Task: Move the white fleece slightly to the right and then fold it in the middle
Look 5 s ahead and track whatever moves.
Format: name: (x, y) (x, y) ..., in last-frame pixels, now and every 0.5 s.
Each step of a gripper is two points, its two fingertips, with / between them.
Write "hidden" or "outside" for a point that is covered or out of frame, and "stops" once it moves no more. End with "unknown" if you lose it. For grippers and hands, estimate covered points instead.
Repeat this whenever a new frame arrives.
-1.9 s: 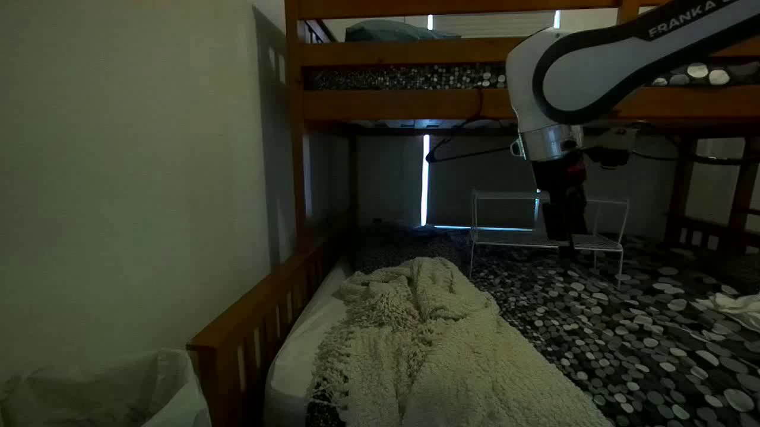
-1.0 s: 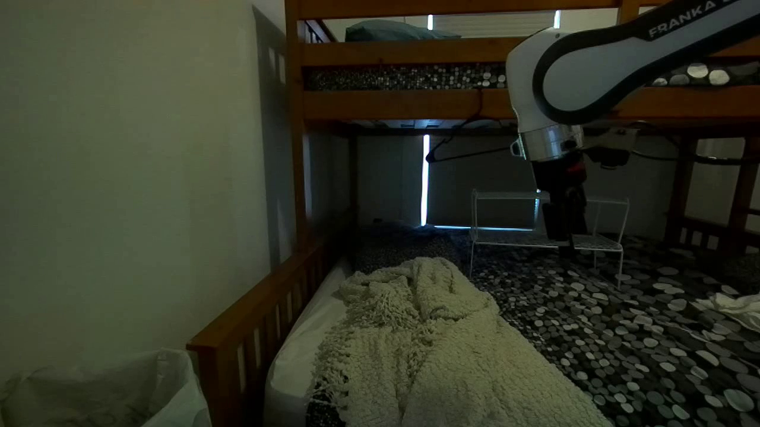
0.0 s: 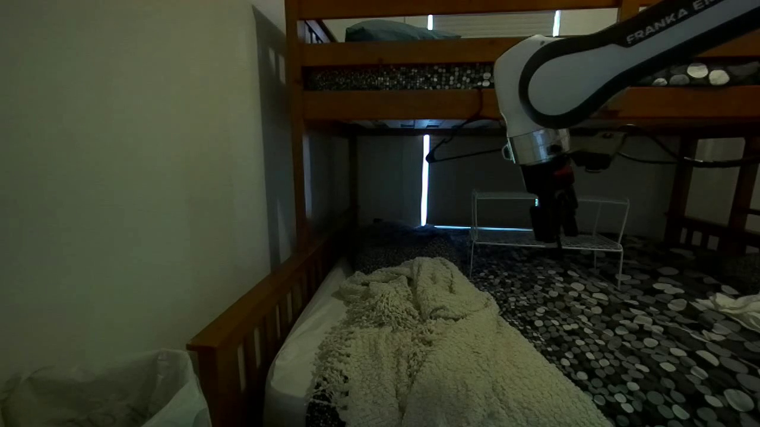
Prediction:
gripper: (571, 236)/(558, 258) (518, 251)/(493, 271) (499, 251)/(475, 265) (500, 253)/(475, 265) (508, 263)/(483, 271) (504, 273)/(483, 277) (496, 274)/(476, 277) (492, 286)/(473, 289) (482, 296)/(464, 297) (465, 297)/(456, 295) (463, 290)/(461, 289)

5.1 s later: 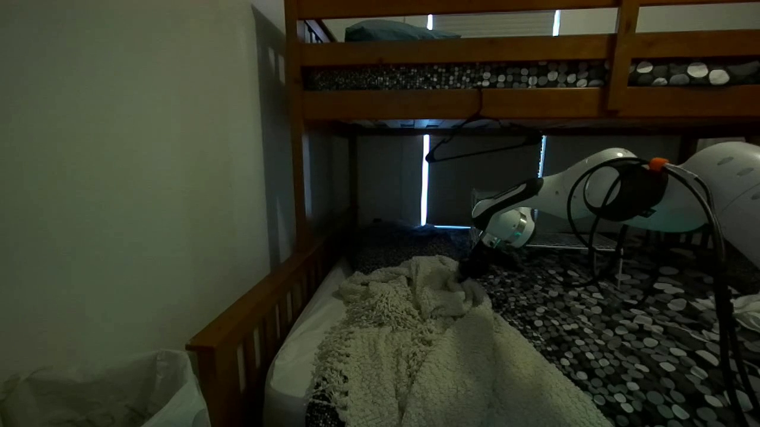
white fleece blanket: (437, 355) (443, 347) (450, 341) (459, 339) (475, 341) (508, 339) (546, 339) (553, 340) (555, 342) (559, 343) (578, 346)
gripper: (463, 286)/(461, 286) (476, 239)/(474, 239) (494, 220)/(492, 220) (531, 234)/(528, 234) (574, 243)/(571, 243) (632, 225)/(628, 224) (691, 193)/(687, 193) (704, 188)/(699, 188) (703, 188)/(699, 188) (718, 202)/(713, 202) outside

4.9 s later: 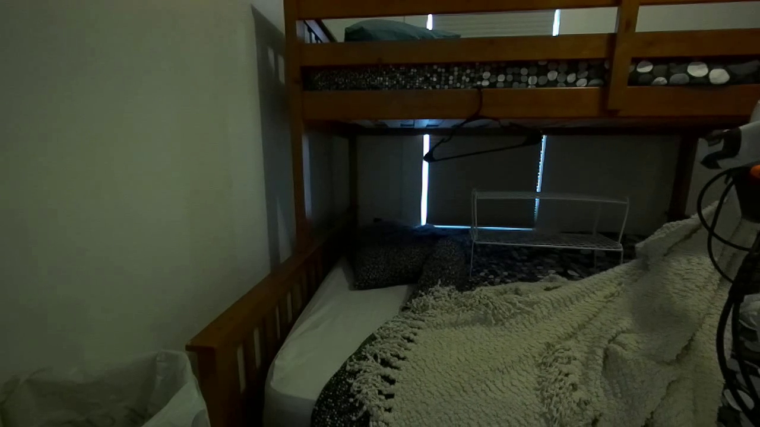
white fleece blanket: (574, 345) (591, 347) (587, 345) (590, 338) (589, 339) (576, 328) (572, 325) (575, 327) (566, 332) (558, 337) (551, 344)
gripper: (757, 202)/(752, 202) outside/(756, 192) (696, 181)/(691, 181) (703, 166)/(698, 166) (695, 170)/(690, 170) (627, 153)/(624, 152) (621, 146)/(618, 146) (622, 158)/(619, 158) (621, 160)/(618, 159) (553, 184)/(551, 183) (525, 221)/(522, 221)

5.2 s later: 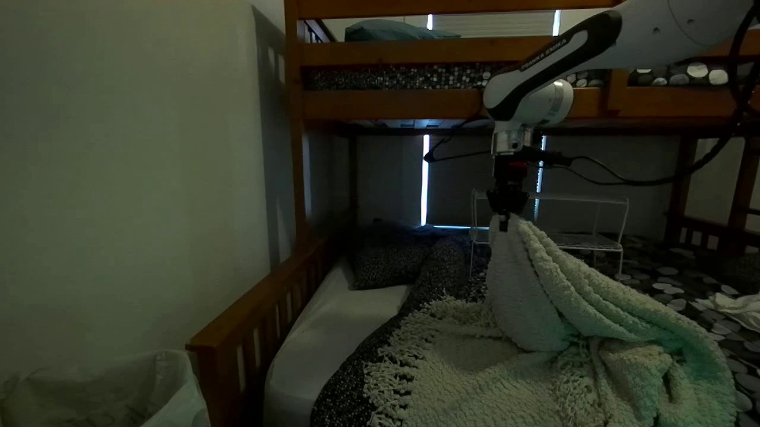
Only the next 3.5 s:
gripper: (509, 232)/(506, 232) (498, 258)/(496, 259) (496, 263)/(494, 265) (461, 288)/(459, 289) (445, 321)/(442, 323) (446, 294)/(431, 300) (453, 250)/(430, 260) (472, 247)/(449, 260)

